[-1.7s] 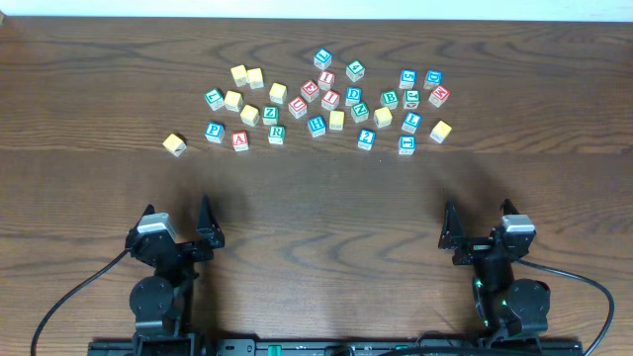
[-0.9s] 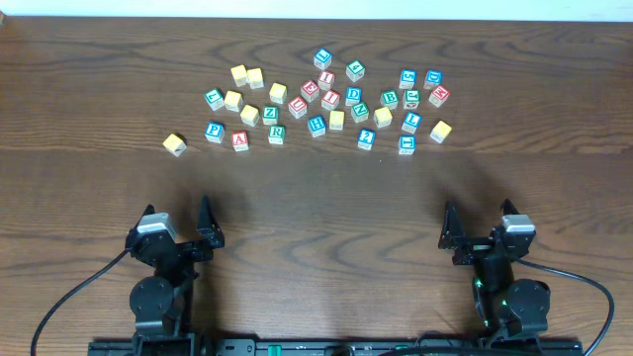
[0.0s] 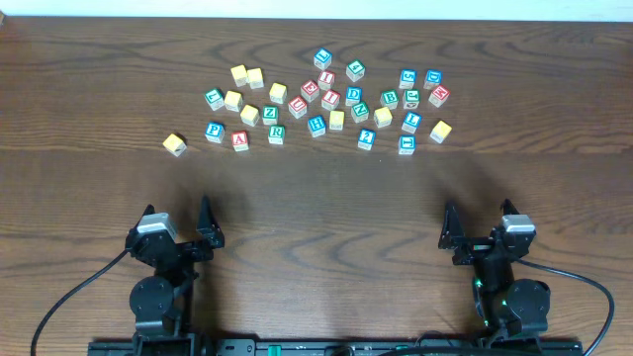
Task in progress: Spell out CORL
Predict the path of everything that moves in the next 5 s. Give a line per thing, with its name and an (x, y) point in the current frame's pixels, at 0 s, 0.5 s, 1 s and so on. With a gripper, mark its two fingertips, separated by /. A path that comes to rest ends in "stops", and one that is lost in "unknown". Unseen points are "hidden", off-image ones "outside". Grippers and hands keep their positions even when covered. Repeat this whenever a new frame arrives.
robot's left gripper: (153, 207)/(204, 199) (153, 207)/(204, 199) (153, 207)/(204, 199) (153, 207)/(204, 199) (158, 179)/(212, 177) (165, 116)/(218, 111) (168, 93)/(220, 88) stops
robot's right gripper: (450, 202)/(502, 201) (450, 202)/(502, 201) (450, 202)/(502, 201) (450, 202)/(502, 201) (450, 202)/(502, 201) (450, 202)/(502, 200) (458, 198)/(512, 200) (484, 173)/(546, 175) (460, 106)/(518, 104) (435, 89)/(486, 84) (424, 106)/(472, 102)

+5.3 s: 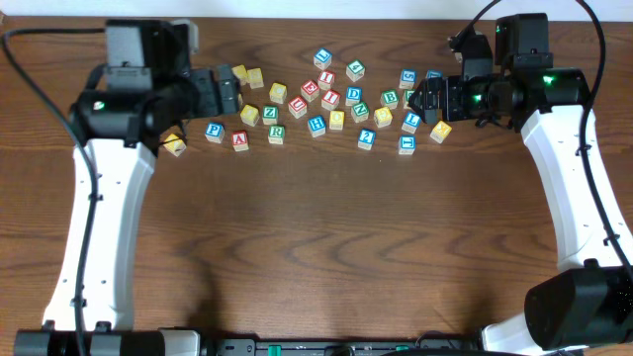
robot's left gripper: (187, 86)/(239, 84) (233, 87)/(279, 88) (247, 104)/(288, 104) (248, 99)/(289, 99) (251, 88)/(291, 87) (235, 81)/(270, 80) (251, 91)/(284, 92) (268, 92)/(301, 94) stops
robot's right gripper: (411, 100)/(456, 96) (409, 101)/(453, 97) (408, 102)/(452, 97) (408, 100)/(452, 96) (408, 99)/(452, 95) (408, 99)/(453, 95) (405, 101)/(449, 95) (407, 97)/(452, 91) (422, 91)/(457, 91) (441, 93)/(453, 96) (432, 106)/(443, 109)

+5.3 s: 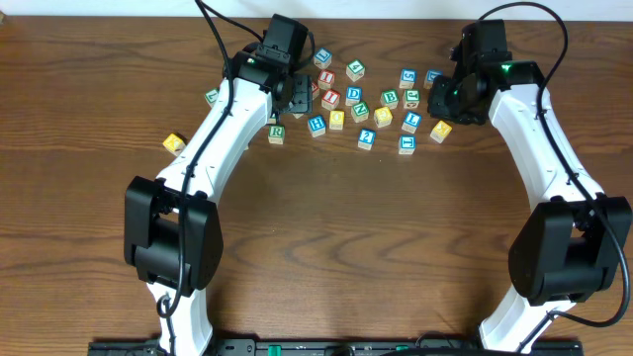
yellow letter C block: hidden (278, 93) (278, 93) (278, 93) (278, 93) hidden hidden hidden hidden (241, 141) (261, 183)
robot's left gripper: (267, 95)/(300, 97) (242, 61)/(277, 60) (260, 72)/(285, 74) (265, 81)/(287, 85) (267, 82)/(287, 86) (271, 89)/(284, 92) (273, 90)/(283, 92) (271, 80)/(282, 82) (242, 62)/(256, 63) (235, 141)/(249, 141) (255, 182)/(267, 182)
robot's right gripper: (432, 106)/(443, 109) (422, 102)/(438, 105) (409, 107)/(431, 111) (406, 107)/(432, 112) stops

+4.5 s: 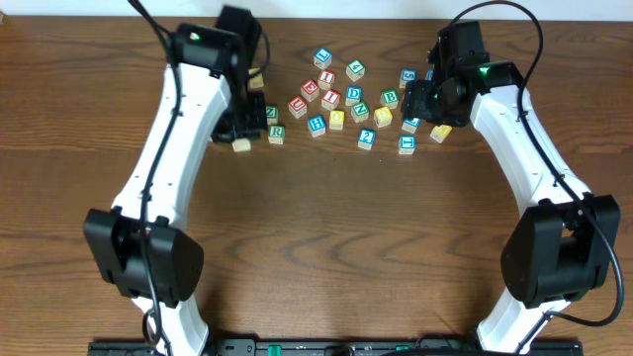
yellow letter C block: (241, 141) (261, 183) (279, 185) (294, 186) stops
robot's left gripper: (235, 141)/(249, 141) (255, 182)/(267, 182) (289, 177)/(301, 179) (290, 182)/(301, 183) (287, 182)/(304, 184) (290, 182)/(301, 184) (286, 181)/(306, 185) (258, 107)/(286, 107) (230, 94)/(258, 91) (226, 82)/(252, 82) (234, 105)/(256, 110)

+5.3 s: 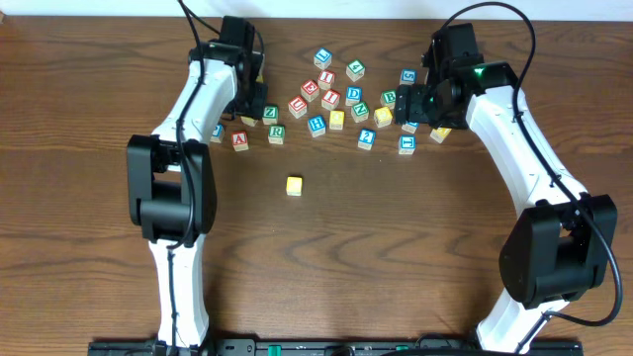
yellow letter O block: (249, 115) (249, 115) (249, 115) (249, 115) (249, 115) (284, 138) hidden hidden hidden hidden (311, 187)
robot's left gripper: (236, 107)/(256, 112) (239, 107)/(256, 112) (241, 107)/(255, 110) (240, 108)/(257, 112) (243, 111)/(254, 113) (262, 113)/(275, 113) (311, 175)/(322, 178) (308, 187)/(319, 189) (306, 184)/(321, 186) (304, 165)/(322, 168) (221, 121)/(241, 118)
robot's right gripper: (396, 111)/(438, 116) (396, 112)/(438, 116) (396, 112)/(438, 116) (396, 112)/(438, 116) (396, 112)/(438, 116) (396, 109)/(437, 114) (413, 103)/(454, 110) (412, 106)/(453, 112) (412, 106)/(453, 113) (411, 106)/(454, 113) (410, 103)/(440, 108)

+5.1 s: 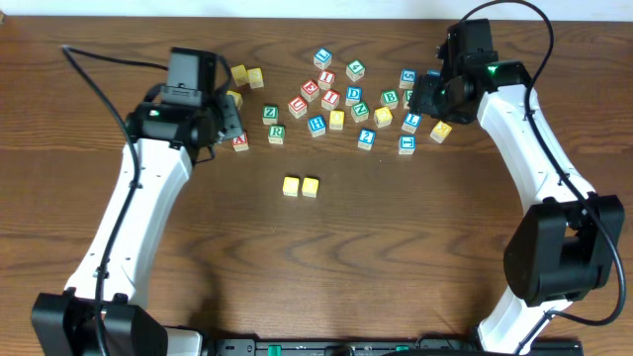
green letter R block: (276, 134) (276, 134) (276, 134) (276, 134) (276, 134) (276, 134) (276, 134) (277, 135) (281, 137) (306, 156) (335, 179)
robot's left gripper: (210, 120)/(230, 117) (202, 120)/(222, 116) (202, 119)/(222, 115) (202, 119)/(222, 115) (202, 119)/(223, 115) (181, 119)/(202, 114) (153, 125)/(174, 117) stops
robot's right gripper: (411, 102)/(440, 108) (377, 98)/(402, 103) (371, 56)/(398, 58) (342, 73)/(368, 72) (324, 84)/(351, 81) (278, 106)/(304, 103) (264, 121)/(289, 118) (269, 129)/(288, 127) (276, 131)/(285, 130) (314, 120)/(325, 120) (328, 176)/(338, 177)

